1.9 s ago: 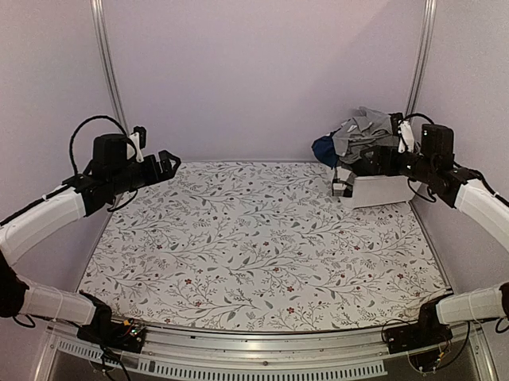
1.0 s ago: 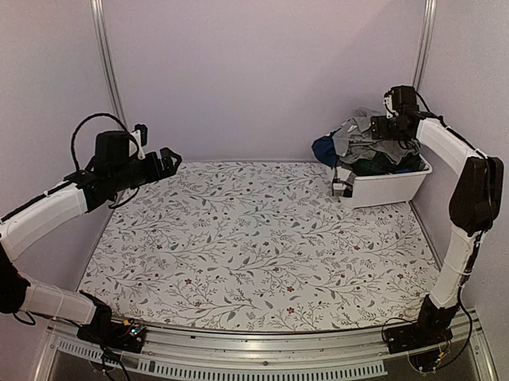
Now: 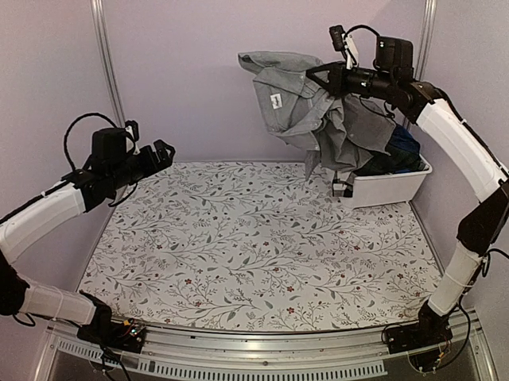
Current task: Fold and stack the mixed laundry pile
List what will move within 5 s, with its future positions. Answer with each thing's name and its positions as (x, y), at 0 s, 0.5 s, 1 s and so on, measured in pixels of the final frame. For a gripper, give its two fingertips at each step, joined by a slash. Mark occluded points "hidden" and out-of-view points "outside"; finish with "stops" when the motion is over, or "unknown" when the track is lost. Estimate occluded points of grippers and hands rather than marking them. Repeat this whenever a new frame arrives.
grey button-up shirt: (318, 113) (206, 125) (226, 255) (227, 257) (227, 258) (227, 258) (227, 257) (227, 255) (227, 255) (233, 249) (235, 246)
robot's left gripper: (149, 163)/(174, 150) (110, 161)/(130, 140) (135, 174)/(157, 159) (172, 213)/(188, 203) (206, 217)/(209, 215) (281, 186)/(286, 186) (202, 197)/(215, 192) (179, 227)/(190, 219) (177, 231)/(189, 222) (198, 246)/(211, 241) (223, 248)/(223, 248)
robot's right gripper: (307, 74)/(308, 73) (232, 74)/(233, 73) (279, 189)/(293, 196) (256, 194)/(274, 187) (273, 207)/(292, 200) (309, 184)/(329, 182) (274, 219)/(293, 211) (215, 257)/(232, 241) (241, 248)/(242, 247) (294, 200)/(295, 200) (295, 204)/(296, 204)

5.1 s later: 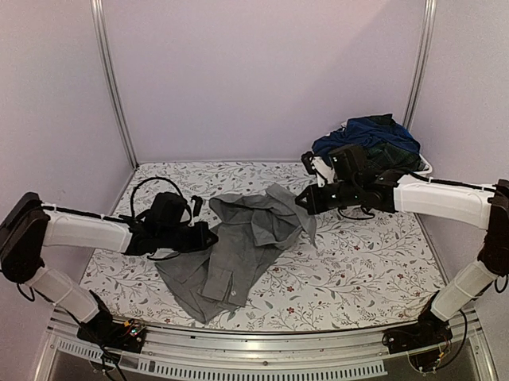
grey button-up shirt: (235, 246) (242, 245) (250, 243) (253, 242) (255, 244) (256, 244) (256, 244) (252, 243) stops
robot's left gripper: (217, 239)/(217, 239) (181, 146)/(181, 146) (214, 125)/(218, 124) (172, 193)/(194, 184) (157, 262)/(182, 247) (145, 235)/(145, 235) (159, 251)/(175, 238) (166, 253)/(169, 251) (143, 213)/(145, 212) (138, 216)/(149, 205) (147, 240)/(157, 230)
robot's right gripper: (296, 202)/(296, 201) (320, 216)/(321, 216) (341, 225)/(342, 225) (350, 227)/(351, 227) (358, 231)/(359, 231) (361, 235)/(361, 235) (356, 236)/(357, 236) (354, 238)/(355, 238) (351, 239)/(351, 239) (337, 236)/(357, 237) (316, 220)/(334, 218)

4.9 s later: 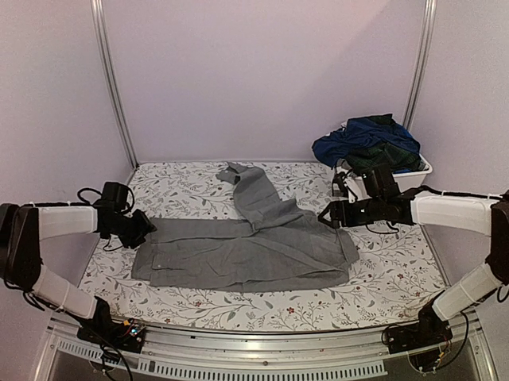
grey button-up shirt: (248, 242) (248, 242) (246, 240) (237, 232) (228, 225) (229, 222) (235, 210) (237, 213) (242, 221) (236, 229) (232, 231)
robot's left gripper: (146, 239)/(156, 229) (154, 239)/(159, 235) (158, 204)/(158, 204) (146, 188)/(151, 181) (140, 227)/(154, 213) (148, 237)/(153, 232) (153, 161)/(153, 161) (164, 171)/(164, 171) (225, 179)/(225, 179) (221, 151)/(221, 156) (149, 211)/(159, 197)
robot's right gripper: (318, 219)/(336, 217) (312, 240)/(330, 237) (314, 240)/(332, 238) (316, 235)/(336, 232) (273, 234)/(289, 225) (274, 245)/(285, 240) (279, 180)/(281, 179) (278, 205)/(293, 200) (245, 233)/(254, 225) (266, 311)/(268, 304) (291, 271)/(301, 266)

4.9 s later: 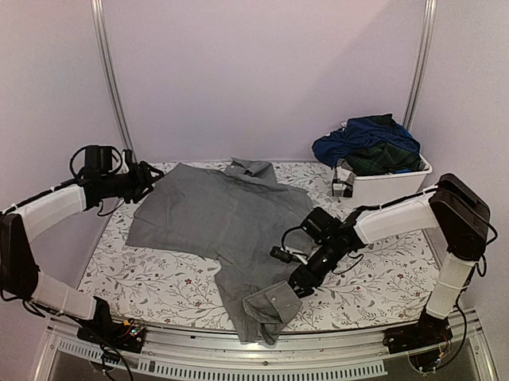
grey button-up shirt: (231, 230) (232, 233) (245, 236) (251, 240) (250, 247) (250, 254) stops
robot's left gripper: (154, 186)/(164, 173) (150, 231)/(160, 220) (152, 254)/(160, 244) (154, 230)/(163, 220) (157, 254)/(165, 245) (147, 244)/(160, 230) (158, 188)/(173, 175) (160, 184)/(175, 173) (161, 188)/(176, 177) (156, 193)/(170, 182) (151, 188)/(164, 178)
robot's right gripper: (284, 299)/(290, 293) (270, 248)/(283, 242) (289, 257)/(304, 255) (292, 244)/(308, 241) (280, 271)/(292, 265) (290, 267)/(302, 263) (273, 160)/(288, 157) (268, 196)/(284, 190) (266, 195)/(271, 192) (282, 174)/(282, 174) (268, 160)/(269, 160)

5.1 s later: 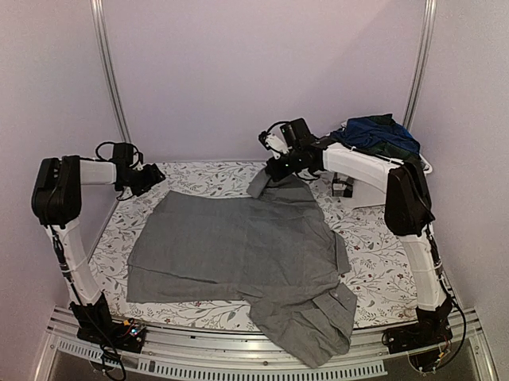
grey button-up shirt: (252, 256) (251, 255) (251, 255) (251, 256) (251, 258) (251, 260) (251, 263) (251, 267) (251, 271) stops
robot's left gripper: (150, 187)/(164, 177) (160, 185)/(169, 182) (171, 188)/(174, 187) (173, 190)/(173, 190) (165, 185)/(165, 185) (156, 194)/(156, 194) (148, 206)/(148, 206) (146, 210)/(146, 210) (151, 224)/(151, 224) (148, 187)/(162, 186) (220, 206)/(234, 212)
robot's right gripper: (266, 171)/(266, 171) (265, 162)/(266, 162) (266, 163)/(267, 163) (267, 164)/(267, 164) (272, 166)/(272, 166) (276, 174)/(277, 174) (273, 214)/(274, 214) (283, 201)/(283, 201) (284, 218)/(284, 217) (285, 285)/(293, 277) (298, 224)/(310, 221)

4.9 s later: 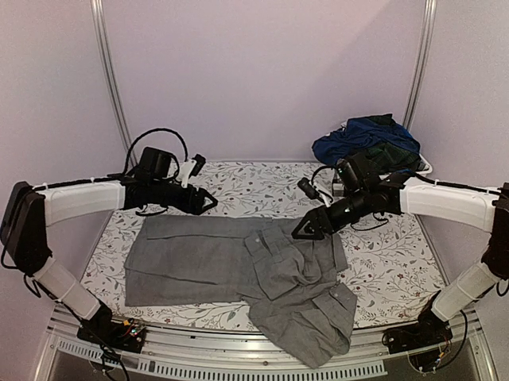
robot's left gripper: (202, 198)/(217, 204) (263, 221)/(273, 230) (268, 242)/(268, 242) (284, 233)/(284, 233) (268, 213)/(268, 213) (245, 212)/(245, 212) (238, 230)/(238, 230) (191, 185)/(191, 185) (161, 207)/(161, 207) (150, 223)/(159, 220) (165, 225)/(178, 222)
robot's right gripper: (293, 237)/(305, 232) (297, 236)/(309, 235) (307, 250)/(318, 249) (309, 213)/(321, 212) (298, 212)/(308, 212) (298, 221)/(307, 221) (296, 223)/(304, 222) (301, 235)/(310, 234) (303, 231)/(313, 230) (302, 215)/(313, 213) (288, 238)/(299, 235)

